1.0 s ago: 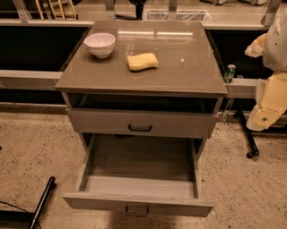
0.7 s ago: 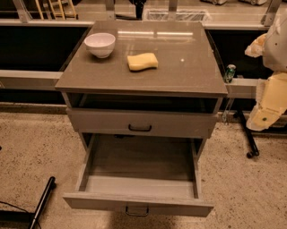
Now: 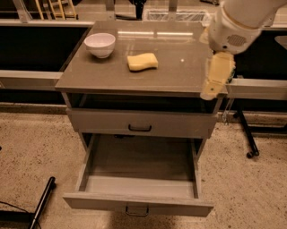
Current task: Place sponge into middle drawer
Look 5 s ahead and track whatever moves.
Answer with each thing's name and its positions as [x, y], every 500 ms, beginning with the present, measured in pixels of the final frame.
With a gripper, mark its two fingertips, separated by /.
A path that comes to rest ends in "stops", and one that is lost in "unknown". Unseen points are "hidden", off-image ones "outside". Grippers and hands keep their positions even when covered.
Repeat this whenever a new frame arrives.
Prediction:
yellow sponge: [143, 62] [143, 62] [143, 62] [143, 62] [143, 62] [143, 62] [143, 62] [142, 62] [142, 63] [143, 61] [153, 53]
robot gripper: [206, 97]/[200, 40] [183, 83]/[182, 36] [169, 74]/[168, 39] [160, 67]/[158, 46] [151, 60]/[148, 53] [143, 72]/[139, 52] [141, 78]/[135, 51] [139, 76]/[134, 54] [136, 65]/[132, 59] [138, 64]/[133, 58] [146, 53]/[142, 48]

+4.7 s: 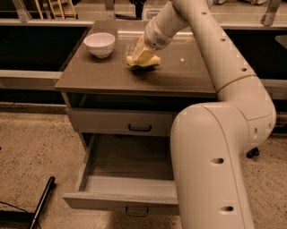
yellow sponge: [143, 61] [158, 49] [172, 60] [186, 81] [186, 100] [181, 109] [175, 127] [170, 147] [168, 156] [166, 166] [162, 173]
robot gripper: [138, 63]/[133, 58] [151, 49]/[147, 44] [164, 57]/[160, 52] [176, 77]/[172, 71] [175, 97]/[172, 91] [172, 105]/[169, 100] [167, 124]/[164, 119] [163, 144]/[160, 139] [161, 153]/[159, 148] [160, 163]/[158, 159] [159, 169]/[156, 165]

